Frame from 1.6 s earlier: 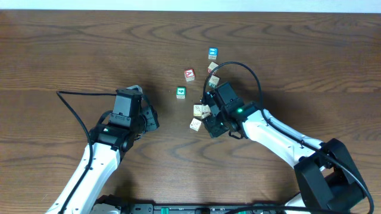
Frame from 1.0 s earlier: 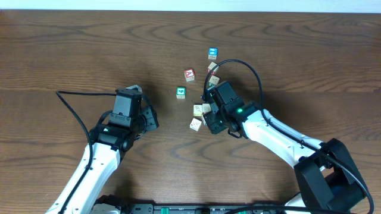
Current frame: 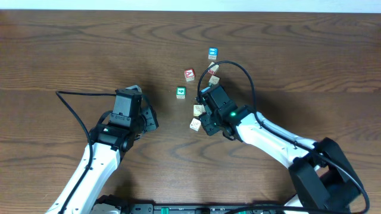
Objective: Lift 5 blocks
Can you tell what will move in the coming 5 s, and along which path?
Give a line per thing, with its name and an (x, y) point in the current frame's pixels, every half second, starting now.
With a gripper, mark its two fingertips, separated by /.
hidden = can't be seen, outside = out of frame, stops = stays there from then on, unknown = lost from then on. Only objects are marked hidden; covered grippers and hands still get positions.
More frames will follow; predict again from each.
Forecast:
robot's right gripper: (203, 121)/(214, 116) (206, 124)/(213, 120) (205, 123)/(212, 119) (207, 122)/(212, 120) (207, 107)/(213, 104) (236, 92)/(242, 90) (233, 108)/(239, 107) (226, 106)/(231, 105) (226, 108)/(232, 107) (226, 111)/(231, 111) (224, 111)/(232, 110)

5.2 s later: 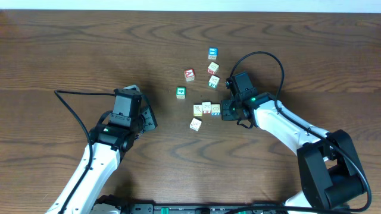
robot's left gripper: (141, 116)/(154, 112) (141, 116)/(154, 112) (149, 117)/(155, 116) (178, 125)/(190, 125) (191, 131)/(203, 135) (190, 125)/(203, 130) (192, 121)/(204, 126) (194, 123)/(201, 126) (192, 122)/(200, 125) (181, 112)/(190, 113) (181, 119)/(197, 120)
robot's right gripper: (224, 111)/(232, 111) (223, 112)/(233, 112) (222, 106)/(240, 104) (236, 106)/(258, 103) (247, 100)/(270, 99) (248, 101)/(270, 100) stops

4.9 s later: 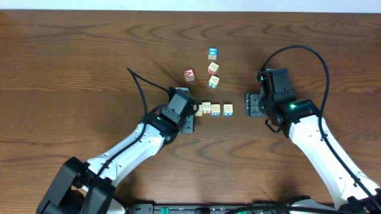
robot's left gripper: (180, 117)/(195, 118) (185, 123)/(199, 124) (186, 124)/(199, 124) (188, 124)/(196, 124) (186, 125)/(198, 125) (186, 125)/(197, 126) (188, 125)/(195, 126) (186, 119)/(193, 120) (184, 113)/(191, 113) stops

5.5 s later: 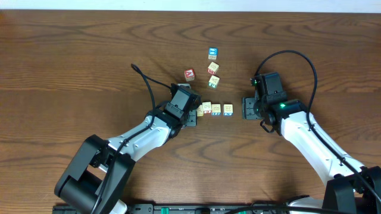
yellow-edged wooden block: (199, 111) (199, 111) (199, 111) (199, 111) (195, 111) (189, 111) stops
red-sided wooden block: (207, 108) (207, 108) (207, 108) (207, 108) (204, 108) (198, 109) stops
blue-sided wooden block: (216, 110) (217, 109) (217, 109) (217, 109) (213, 110) (207, 111) stops
blue-sided wooden block: (228, 110) (228, 110) (228, 110) (228, 110) (223, 111) (215, 112) stops
robot's left gripper: (184, 113)/(196, 113) (185, 109)/(197, 109) (181, 110)/(192, 110) (160, 111)/(161, 111) (159, 114)/(160, 114) (162, 115)/(163, 115) (164, 116)/(165, 115) (160, 115)/(161, 115) (155, 117)/(156, 116) stops
robot's right gripper: (245, 106)/(263, 105) (244, 107)/(263, 106) (251, 107)/(251, 107) (241, 109)/(241, 109) (232, 109)/(232, 109) (222, 111)/(222, 111) (224, 95)/(224, 95) (214, 85)/(214, 85) (205, 89)/(205, 89) (201, 94)/(201, 94) (202, 100)/(202, 100)

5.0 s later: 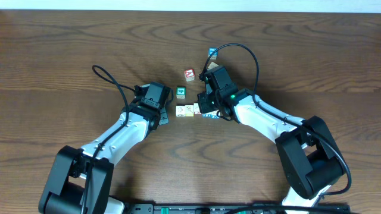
robot's right gripper: (202, 100)/(202, 100) (198, 103)/(198, 103) (198, 102)/(198, 102) (196, 99)/(196, 99) (198, 102)/(198, 102) (197, 104)/(197, 104) (196, 105)/(196, 105) (197, 95)/(197, 95) (201, 97)/(201, 97) (197, 103)/(197, 103) (198, 106)/(198, 106)

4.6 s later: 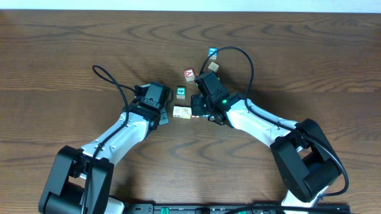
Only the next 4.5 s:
robot's left gripper: (155, 117)/(156, 117) (155, 117)/(156, 117) (155, 117)/(156, 117) (155, 117)/(156, 117) (157, 118)/(158, 117) (172, 115)/(173, 114) stops
robot's right gripper: (197, 103)/(197, 103) (198, 106)/(198, 106) (206, 93)/(206, 93) (234, 101)/(234, 101) (226, 111)/(226, 111) (224, 113)/(224, 113) (217, 112)/(217, 112) (218, 113)/(218, 113) (223, 97)/(223, 97) (210, 92)/(210, 92)

